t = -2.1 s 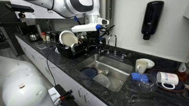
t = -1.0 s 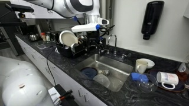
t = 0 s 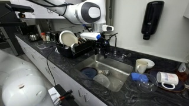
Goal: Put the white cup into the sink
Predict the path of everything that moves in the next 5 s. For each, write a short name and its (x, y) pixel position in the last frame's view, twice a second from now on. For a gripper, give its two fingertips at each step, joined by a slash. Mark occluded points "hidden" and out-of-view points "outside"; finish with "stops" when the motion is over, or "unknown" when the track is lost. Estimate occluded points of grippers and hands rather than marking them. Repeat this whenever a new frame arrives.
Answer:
gripper: (106, 58)/(97, 55) (120, 59)/(111, 55) (129, 61)/(120, 57) (137, 65)/(127, 61) (139, 66)/(129, 62) (142, 69)/(132, 64) (140, 70)/(130, 66) (140, 72)/(130, 67) (140, 72)/(130, 67) (140, 72)/(130, 67) (141, 70)/(131, 66)

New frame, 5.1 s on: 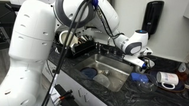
white cup: (141, 66) (141, 66) (141, 66) (142, 65) (134, 64) (123, 62) hidden (111, 68) hidden (113, 75) (114, 75)
gripper: (141, 71)/(132, 66) (140, 71)/(135, 69) (138, 71)/(137, 70) (141, 70)/(139, 69) (136, 69)/(134, 68) (122, 68)/(120, 68) (115, 70)/(113, 69) (114, 71)/(112, 71) (114, 77)/(113, 77) (115, 78)/(113, 78) (118, 81)/(116, 81)

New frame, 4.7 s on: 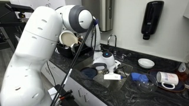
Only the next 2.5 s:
white cup: (113, 75) (115, 75) (118, 75) stops
gripper: (116, 79)/(114, 79) (120, 82)/(116, 82) (124, 80)/(115, 81) (125, 78)/(116, 78) (126, 76)/(116, 75) (129, 73)/(119, 72)

